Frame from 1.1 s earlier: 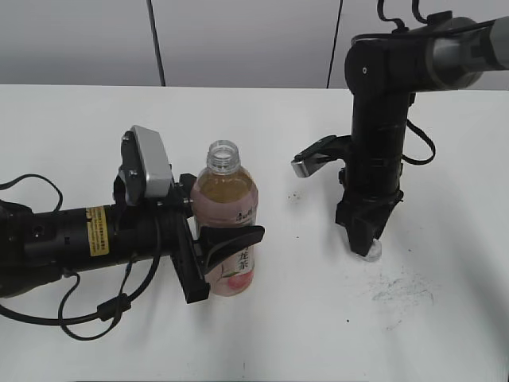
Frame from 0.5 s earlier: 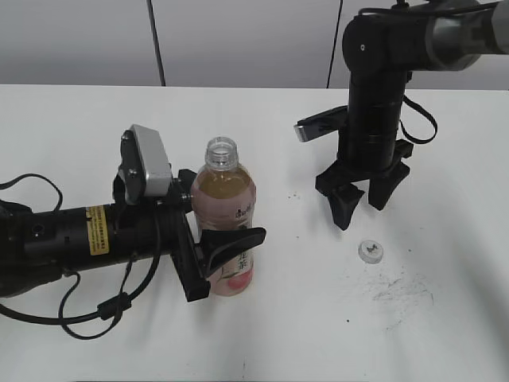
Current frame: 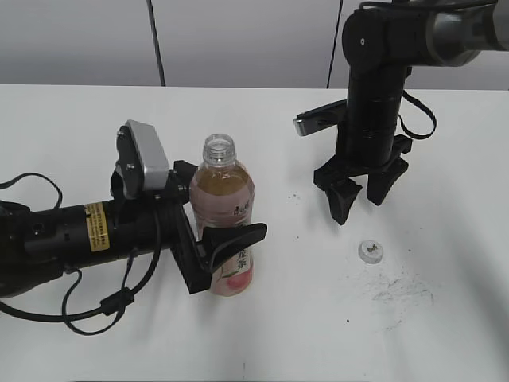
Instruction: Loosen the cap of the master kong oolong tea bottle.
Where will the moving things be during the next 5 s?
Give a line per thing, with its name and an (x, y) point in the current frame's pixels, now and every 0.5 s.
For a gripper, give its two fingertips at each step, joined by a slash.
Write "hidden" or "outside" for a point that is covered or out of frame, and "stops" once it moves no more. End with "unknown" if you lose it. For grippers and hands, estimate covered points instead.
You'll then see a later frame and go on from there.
robot's left gripper: (244, 187)/(262, 223) (243, 157)/(262, 195) (237, 123)/(260, 162) (229, 85)/(254, 123) (146, 20)/(184, 49) outside/(5, 99) outside stops
robot's right gripper: (341, 219)/(369, 203) (341, 219)/(369, 203) (341, 219)/(369, 203) (341, 219)/(370, 203) (347, 164)/(381, 149) (375, 90)/(418, 77) (486, 182)/outside outside stops

